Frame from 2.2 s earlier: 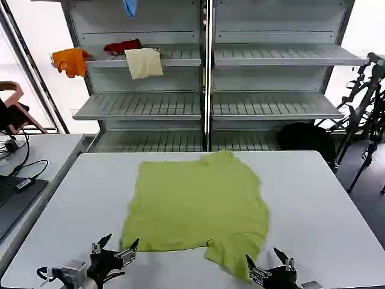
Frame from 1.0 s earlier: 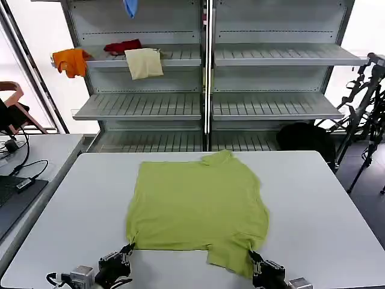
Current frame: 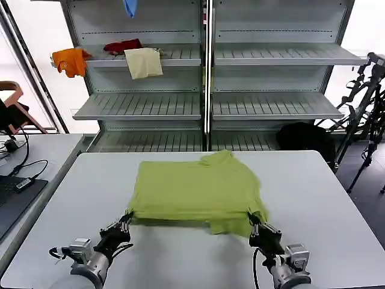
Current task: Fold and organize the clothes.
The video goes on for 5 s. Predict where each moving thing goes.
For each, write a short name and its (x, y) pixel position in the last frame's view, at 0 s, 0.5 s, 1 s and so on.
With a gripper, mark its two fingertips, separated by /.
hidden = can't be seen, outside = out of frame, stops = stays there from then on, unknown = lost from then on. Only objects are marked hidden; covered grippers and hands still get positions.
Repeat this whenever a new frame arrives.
green t-shirt: (199, 193) (196, 188) (196, 187) (197, 187) (197, 187) (197, 187) (197, 187) (197, 188) (194, 189) (190, 198) (187, 211)
robot's left gripper: (130, 211)/(130, 211) (128, 202)/(129, 202) (129, 199)/(136, 199) (121, 197)/(142, 200) (118, 198)/(139, 200) (123, 205)/(144, 208) (123, 208)/(144, 211) (136, 211)/(136, 211) (131, 210)/(131, 210) (124, 217)/(124, 217) (120, 235)/(120, 235)
robot's right gripper: (249, 206)/(249, 206) (244, 192)/(244, 192) (245, 189)/(245, 189) (237, 190)/(257, 186) (244, 187)/(265, 184) (249, 205)/(270, 201) (260, 210)/(260, 210) (260, 210)/(260, 210) (259, 211)/(259, 211) (258, 221)/(258, 221) (258, 238)/(258, 238)

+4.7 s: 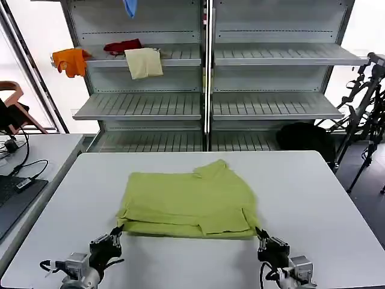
green t-shirt: (189, 203) (186, 217) (185, 219) (185, 219) (185, 219) (185, 219) (185, 219) (183, 218) (181, 216) (181, 217) (182, 223)
robot's left gripper: (121, 224)/(121, 224) (104, 241)/(129, 242) (88, 243)/(114, 241) (100, 206)/(124, 207) (114, 177)/(134, 179) (118, 177)/(136, 179) (116, 182)/(134, 184) (127, 187)/(127, 187) (129, 188)/(129, 188) (126, 179)/(126, 179) (124, 192)/(124, 192)
robot's right gripper: (258, 227)/(258, 227) (246, 244)/(270, 239) (254, 237)/(279, 232) (242, 200)/(265, 194) (229, 171)/(248, 166) (221, 170)/(239, 165) (216, 175)/(233, 171) (224, 176)/(224, 176) (223, 176)/(223, 176) (227, 173)/(227, 173) (231, 189)/(231, 189)

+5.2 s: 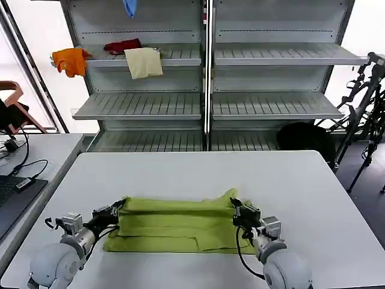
green t-shirt: (182, 225) (182, 229) (183, 230) (185, 231) (185, 231) (182, 230) (175, 228) (169, 227) (138, 223) (124, 221) (133, 222)
robot's left gripper: (123, 198)/(123, 198) (122, 206)/(122, 206) (113, 209)/(134, 215) (114, 206)/(135, 210) (108, 215)/(130, 214) (116, 221)/(125, 220) (125, 224)/(125, 224) (116, 215)/(116, 215) (76, 194)/(76, 194) (48, 186)/(48, 186) (84, 188)/(84, 188)
robot's right gripper: (232, 197)/(232, 197) (233, 209)/(233, 209) (228, 218)/(248, 211) (236, 202)/(259, 195) (248, 169)/(274, 164) (254, 167)/(280, 162) (256, 165)/(282, 161) (259, 165)/(285, 162) (261, 168)/(287, 164) (263, 171)/(288, 168) (262, 174)/(287, 171)

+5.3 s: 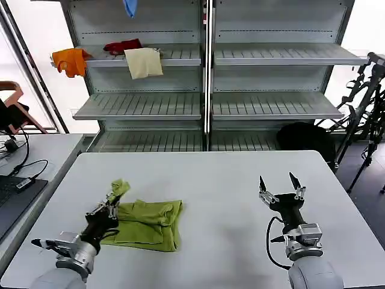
green t-shirt: (138, 223) (140, 223) (141, 223) stops
robot's left gripper: (116, 193)/(116, 193) (141, 200)/(141, 200) (154, 203)/(154, 203) (154, 204)/(175, 206) (167, 214)/(188, 217) (163, 203)/(184, 205) (104, 191)/(126, 190) (98, 210)/(119, 209) (102, 218)/(122, 216) (120, 220)/(120, 220) (117, 217)/(117, 217)

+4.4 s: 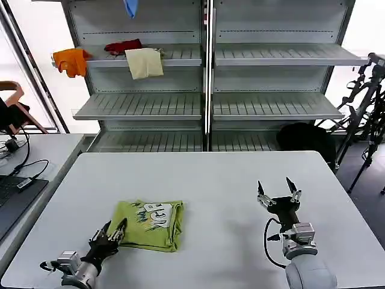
green t-shirt: (146, 225) (147, 225) (130, 219) (84, 204) (55, 196) (103, 209) (144, 212) (147, 213) stops
robot's left gripper: (118, 220)/(119, 220) (119, 218)/(119, 218) (103, 204)/(103, 204) (62, 192)/(62, 192) (34, 169)/(34, 169) (126, 200)/(127, 200) (159, 192)/(180, 203) (149, 176)/(173, 183) (132, 175)/(157, 179) (128, 177)/(152, 180) (126, 177)/(151, 179)
robot's right gripper: (261, 179)/(285, 175) (262, 178)/(285, 175) (262, 180)/(286, 176) (260, 181)/(284, 178) (263, 186)/(286, 183) (270, 193)/(292, 191) (257, 195)/(279, 192) (206, 195)/(226, 196) (178, 205)/(187, 206) (176, 210)/(185, 212) (181, 214)/(181, 214)

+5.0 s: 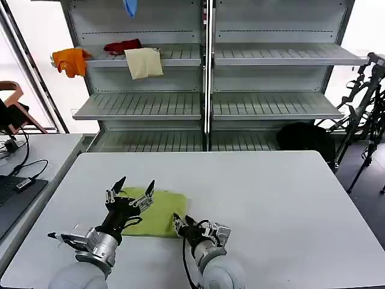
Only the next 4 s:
green t-shirt: (147, 213) (150, 213) (174, 211) (184, 211) (192, 211) stops
robot's left gripper: (126, 177)/(151, 179) (126, 177)/(150, 179) (126, 179)/(151, 182) (126, 181)/(150, 183) (123, 179)/(148, 181) (113, 179)/(136, 180) (97, 184)/(119, 183) (93, 187)/(115, 185) unknown
robot's right gripper: (181, 214)/(181, 214) (182, 214)/(182, 214) (203, 203)/(203, 203) (212, 201)/(230, 204) (221, 201)/(242, 201) (263, 197)/(286, 193) (295, 203)/(320, 201) (308, 202)/(334, 201) unknown

